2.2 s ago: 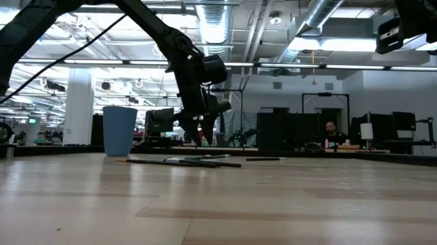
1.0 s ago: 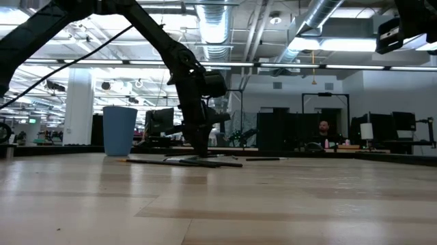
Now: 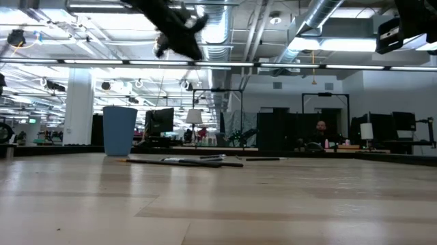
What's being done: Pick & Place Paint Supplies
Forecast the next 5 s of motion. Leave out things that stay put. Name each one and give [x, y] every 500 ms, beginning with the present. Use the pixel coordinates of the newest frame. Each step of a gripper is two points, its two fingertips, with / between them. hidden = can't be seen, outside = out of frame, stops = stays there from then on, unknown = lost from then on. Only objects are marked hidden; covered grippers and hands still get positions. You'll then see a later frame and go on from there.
thin black paintbrush: [189, 71] [139, 65] [130, 76] [124, 90] [121, 111] [118, 127] stops
robot's left gripper: [201, 59]/[201, 58] [144, 57]/[144, 57] [132, 73]/[132, 73] [129, 79]/[132, 78] [143, 62]/[151, 58] [179, 57]/[185, 54] [218, 101]/[226, 98] [220, 133]/[229, 131] [217, 142]/[226, 140] [208, 152]/[217, 149] [206, 155]/[213, 154]

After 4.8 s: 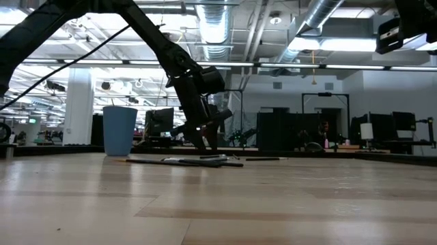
black paintbrush: [212, 157] [214, 157] [196, 153] [167, 150] [168, 153] [170, 156] [171, 158] [171, 158] [171, 158] [188, 159] [211, 160]
white-tipped black paintbrush: [236, 157] [237, 157] [243, 157] [251, 158] stops
robot's left gripper: [207, 153]/[215, 151] [203, 160]/[210, 159] [196, 161]/[197, 161] [155, 152]/[155, 152] [153, 152]/[162, 150] [176, 136]/[184, 134] [186, 152]/[193, 149] [188, 145]/[195, 143] [184, 156]/[191, 155] [185, 157]/[185, 157] [202, 85]/[202, 85]

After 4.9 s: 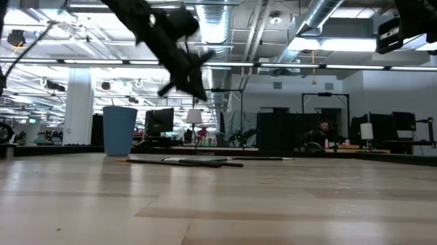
black paintbrush: [211, 160] [211, 160] [211, 160] [211, 160] [211, 160] [211, 160] [210, 159] [190, 157] stops
robot's left gripper: [206, 101]/[206, 101] [196, 75]/[196, 75] [192, 30]/[192, 30] [215, 107]/[223, 101] [221, 146]/[231, 144] [214, 157]/[225, 155] [210, 166]/[214, 165] [204, 156]/[204, 156] [199, 104]/[199, 104] [207, 105]/[207, 104] [222, 106]/[228, 101]

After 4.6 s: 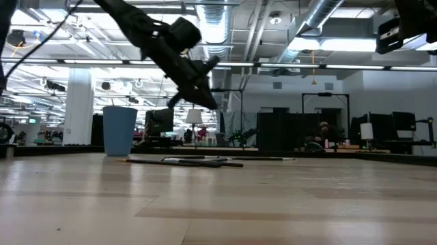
black paintbrush: [190, 157] [190, 157] [190, 157] [190, 157] [189, 134] [188, 111] [170, 84] [137, 77] [127, 106] [127, 127] [125, 127]
robot's left gripper: [215, 108]/[217, 107] [213, 111]/[221, 107] [209, 146]/[216, 144] [205, 158]/[212, 158] [199, 166]/[200, 166] [209, 130]/[209, 130] [176, 71]/[176, 71] [137, 66]/[137, 66] [132, 90]/[134, 90] [149, 77]/[157, 74] [170, 43]/[176, 36]

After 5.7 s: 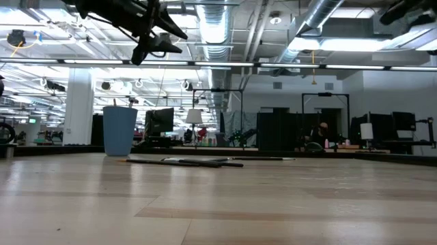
black paintbrush with silver ferrule: [272, 159] [272, 159] [272, 159] [272, 159] [272, 159] [272, 159] [272, 159] [276, 159] [281, 160] [286, 160] [251, 119]
robot's left gripper: [182, 51]/[187, 39] [182, 4]/outside [160, 0]/outside [143, 7]/outside outside [136, 5]/outside [139, 9]/outside [139, 8]/outside [138, 8]/outside [138, 7]/outside [139, 5]/outside
robot's right gripper: outside outside outside outside/[271, 6] [278, 93]/[286, 94] [286, 138]/[294, 137] [284, 147]/[291, 147] [279, 160]/[286, 161] [281, 161]/[287, 162] [285, 161]/[285, 161] [251, 123]/[251, 123]

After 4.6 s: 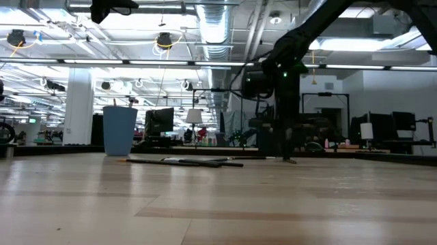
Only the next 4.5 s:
black paintbrush with silver ferrule: [287, 160] [242, 109] [212, 37] [206, 28] [206, 28] [206, 27] [204, 26] [198, 30] [171, 51] [141, 71]
robot's left gripper: [138, 6]/outside [141, 7]/outside outside [185, 27]/[180, 7] [197, 31]/[194, 13] [209, 32]/[206, 14] [209, 25]/[207, 19] [205, 18]/[205, 18] [174, 35]/[174, 35] [141, 62]/[141, 62]
robot's right gripper: [285, 159]/[285, 159] [240, 107]/[240, 107] [213, 38]/[213, 38] [208, 28]/[208, 28] [207, 28]/[207, 28] [206, 26]/[206, 26] [205, 24]/[205, 24] [205, 24]/[206, 26] [206, 9]/[214, 27] [206, 12]/[213, 28]

